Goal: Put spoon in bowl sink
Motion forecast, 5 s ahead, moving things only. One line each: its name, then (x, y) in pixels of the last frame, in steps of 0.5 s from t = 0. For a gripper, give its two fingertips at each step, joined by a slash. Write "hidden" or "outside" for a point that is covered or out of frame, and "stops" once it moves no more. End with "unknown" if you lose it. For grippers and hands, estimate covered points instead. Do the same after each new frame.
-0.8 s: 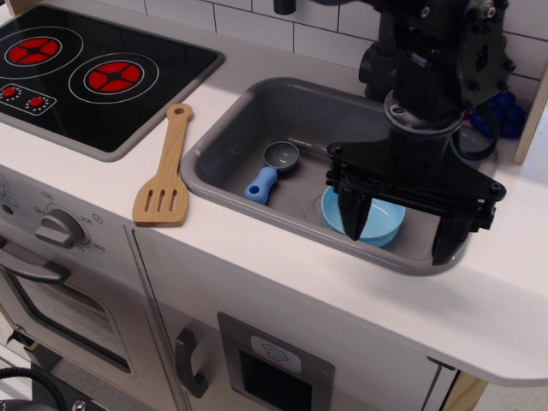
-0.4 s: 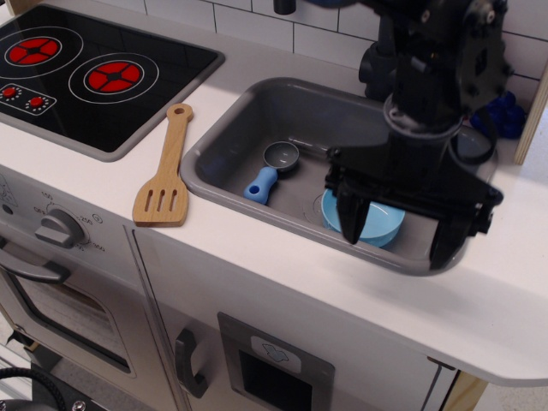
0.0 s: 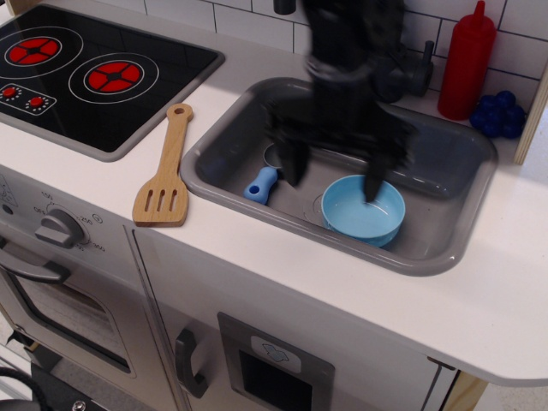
grey spoon with blue handle: (272, 171) (272, 171) (272, 171) (272, 171) (273, 173) (274, 176) (290, 172) (311, 166) (337, 182) (358, 206) (366, 215)
black robot gripper: (293, 186)/(370, 202) (262, 152)/(325, 169) (240, 173)/(298, 191) (237, 189)/(295, 205) (241, 194)/(292, 207) (252, 197)/(284, 205) (270, 194)/(300, 201) (289, 189)/(323, 196) (313, 206)/(350, 212) (336, 229)/(372, 235) (345, 231)/(384, 237)

